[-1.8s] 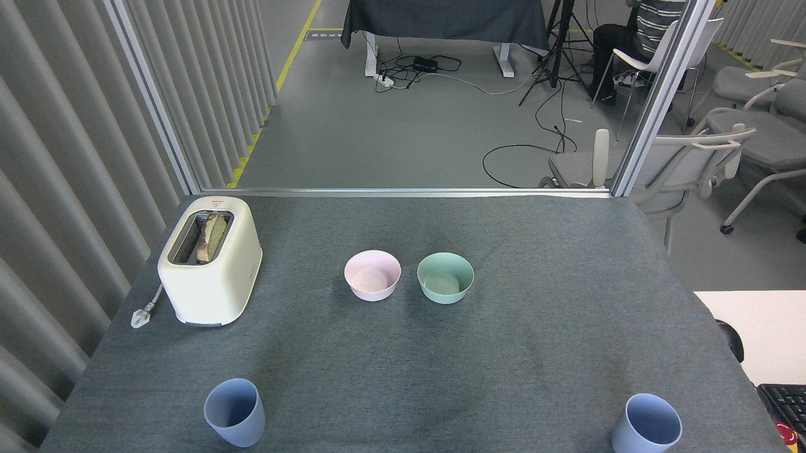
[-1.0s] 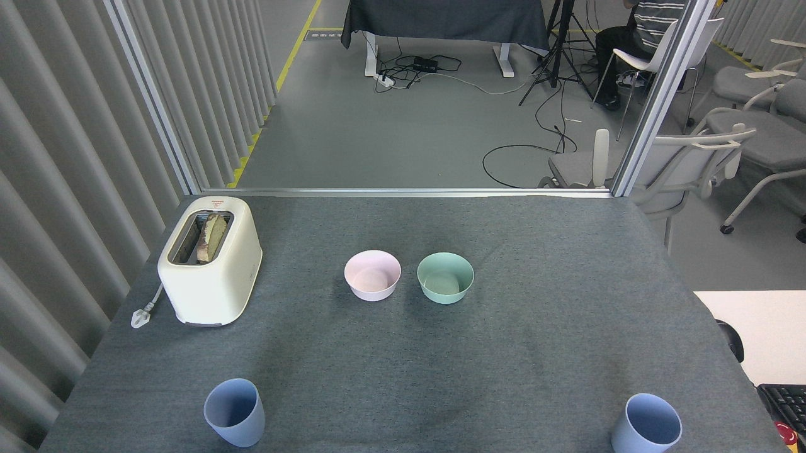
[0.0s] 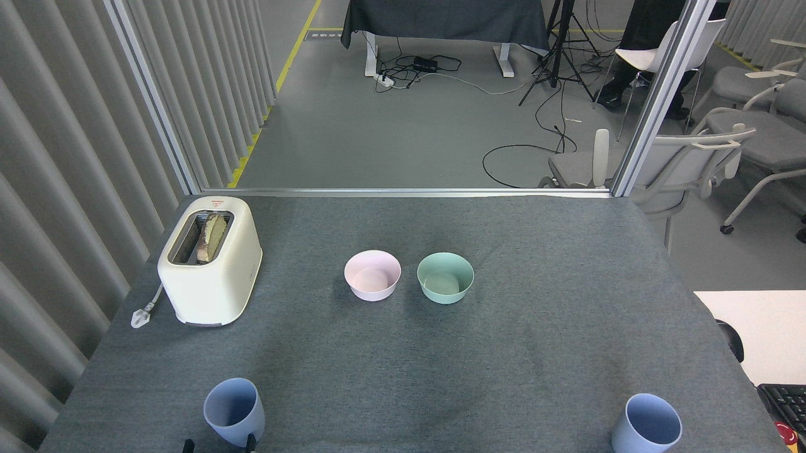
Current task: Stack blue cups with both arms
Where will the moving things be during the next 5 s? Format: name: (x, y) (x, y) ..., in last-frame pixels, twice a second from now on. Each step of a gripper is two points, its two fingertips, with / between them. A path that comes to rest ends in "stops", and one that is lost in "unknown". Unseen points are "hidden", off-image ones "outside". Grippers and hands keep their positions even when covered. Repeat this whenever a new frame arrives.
blue cup: (234, 411) (236, 410) (234, 409) (233, 407) (245, 396) (340, 391) (387, 397) stops
robot's left gripper: (199, 444)/(256, 440) (212, 434)/(267, 433) (214, 424)/(268, 423) (217, 406)/(270, 406) (232, 392)/(272, 392) (349, 382)/(386, 398) (383, 385)/(425, 407) (376, 396)/(424, 420) (328, 437)/outside outside outside

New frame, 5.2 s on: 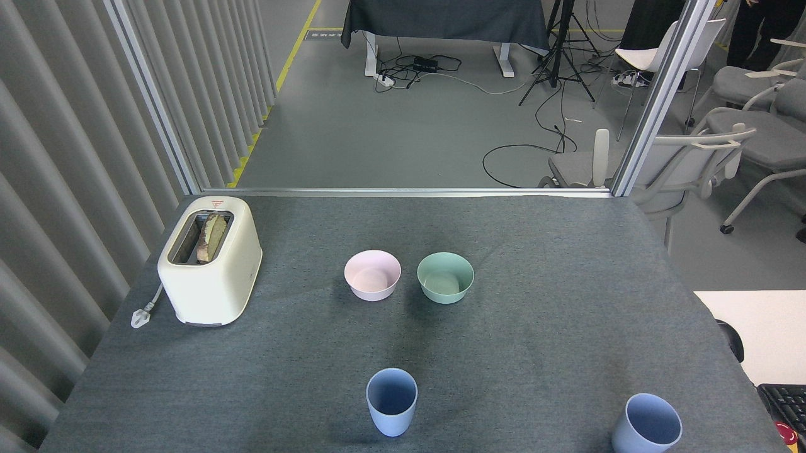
blue cup: (646, 427) (641, 420) (644, 420) (644, 416) (637, 403) (586, 348) (467, 312) (420, 347) (404, 362) (398, 373) (393, 386)
robot's right gripper: (654, 452)/(598, 452) (650, 439)/(595, 439) (674, 437)/(616, 434) (666, 415)/(611, 412) (646, 398)/(605, 397) (598, 319)/(566, 321) (442, 292)/(408, 303) (421, 334)/(385, 347) (408, 344)/(372, 358) (413, 355)/(365, 375) (426, 328)/(370, 348)

